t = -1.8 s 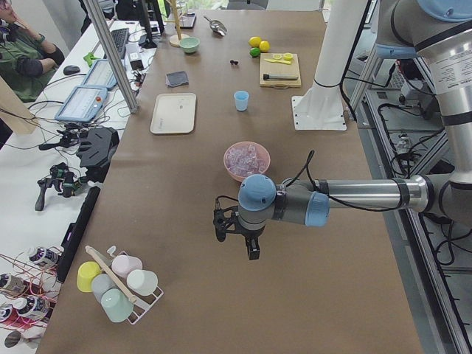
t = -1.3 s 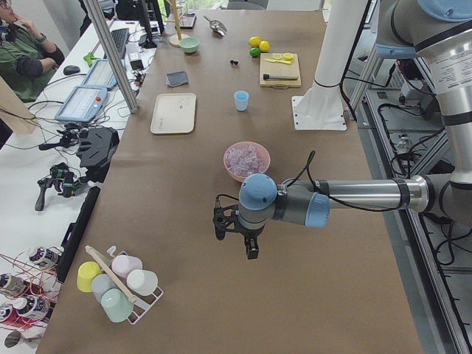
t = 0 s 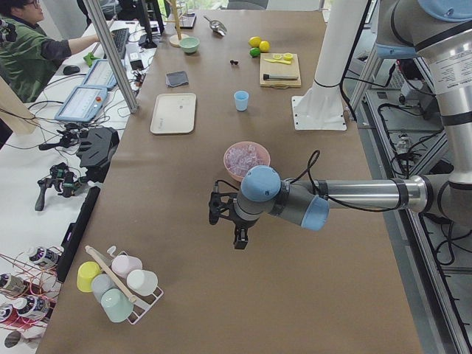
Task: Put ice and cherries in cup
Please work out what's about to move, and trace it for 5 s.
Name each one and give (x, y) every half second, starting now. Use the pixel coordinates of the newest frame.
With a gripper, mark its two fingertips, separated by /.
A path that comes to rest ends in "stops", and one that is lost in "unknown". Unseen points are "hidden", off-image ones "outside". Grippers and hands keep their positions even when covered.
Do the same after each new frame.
robot's left gripper: (238, 245)/(238, 218) (216, 221)/(225, 196) (211, 191)/(222, 169) (223, 176)/(228, 156) (235, 159)/(238, 140) (236, 156)/(240, 140) (231, 156)/(239, 143) (229, 158)/(238, 145) (229, 162)/(238, 148) stops

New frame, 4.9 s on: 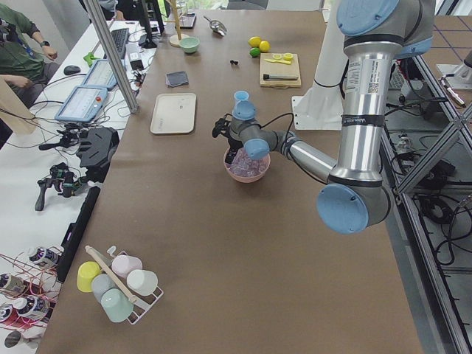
clear ice cube: (230, 161) (230, 161) (230, 161) (229, 161) (228, 160) (228, 159) (228, 159) (228, 158) (227, 156) (226, 154) (226, 145)
robot's left gripper: (229, 163)/(237, 149) (229, 163)/(236, 149) (230, 160)/(237, 147) (230, 161)/(237, 148) (229, 159)/(235, 148) (228, 159)/(234, 148) (228, 161)/(234, 150) (229, 159)/(233, 151) (229, 158)/(233, 150) (228, 155)/(232, 148) (227, 146)/(231, 138)

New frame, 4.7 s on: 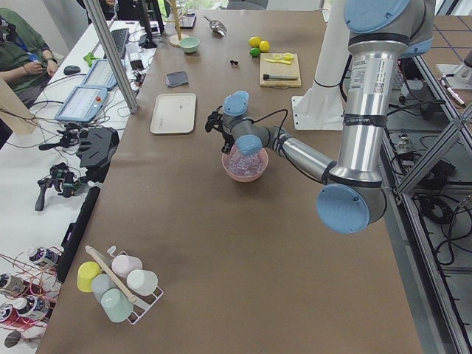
clear ice cube: (226, 153) (226, 139) (226, 124) (232, 109) (244, 94) (246, 93) hidden hidden hidden hidden hidden
robot's left gripper: (228, 152)/(232, 144) (227, 141)/(231, 132) (226, 115)/(228, 106) (235, 97)/(236, 88) (241, 92)/(242, 84) (243, 92)/(244, 84) (245, 91)/(246, 83) (244, 90)/(245, 81) (243, 91)/(246, 76) (242, 97)/(246, 83) (238, 121)/(245, 107)

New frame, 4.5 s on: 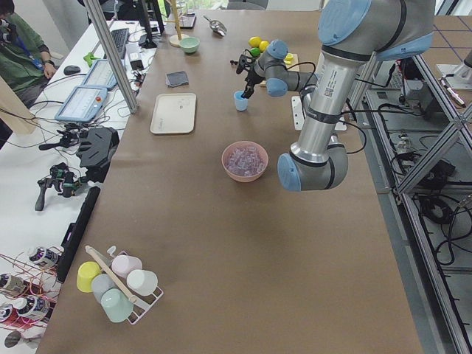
clear ice cube: (243, 173) (243, 173) (243, 173) (243, 173) (243, 173) (244, 174) (245, 174) (244, 168) (243, 158) (241, 147) (239, 134)
robot's left gripper: (243, 96)/(246, 81) (239, 118)/(245, 104) (241, 150)/(250, 136) (242, 168)/(251, 154) (241, 173)/(250, 159) (243, 177)/(252, 163) (245, 178)/(252, 167) (247, 175)/(250, 170) (247, 172)/(249, 168) (243, 155)/(245, 151) (237, 134)/(240, 129)

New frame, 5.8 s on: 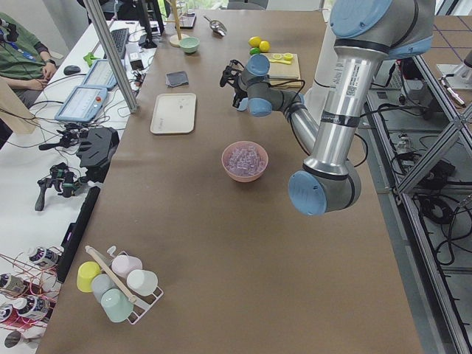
clear ice cube: (236, 108) (238, 99) (239, 91) (241, 91) (244, 91) hidden hidden hidden hidden hidden hidden
robot's left gripper: (234, 103)/(236, 98) (236, 92)/(237, 87) (235, 89)/(237, 85) (237, 91)/(239, 87) (242, 91)/(245, 82) (243, 92)/(248, 77) (231, 106)/(237, 92) (210, 160)/(224, 147) (222, 252)/(238, 230) (231, 281)/(248, 257) (234, 282)/(250, 258)
robot's right gripper: (246, 4)/outside (247, 4)/outside (247, 5)/outside (247, 5)/(246, 0) (247, 5)/(246, 0) (246, 6)/(245, 1) (241, 7)/(242, 2) (237, 13)/(238, 8) (232, 27)/(233, 22) (231, 48)/(232, 42) (230, 58)/(231, 51)

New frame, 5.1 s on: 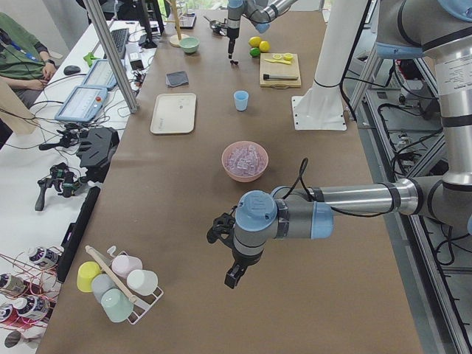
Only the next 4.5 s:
pair of dark cherries: (234, 63) (234, 63) (234, 63) (234, 62) (234, 61) (234, 60) (233, 64) (231, 75) (236, 86) (241, 93)
robot's right gripper: (230, 59)/(232, 53) (232, 64)/(234, 57) (234, 66)/(236, 60) (235, 66)/(236, 62) (235, 65)/(236, 62) (236, 65)/(236, 63) (233, 65)/(234, 64) (230, 79)/(232, 78) (241, 91)/(242, 90) (242, 95)/(246, 91)

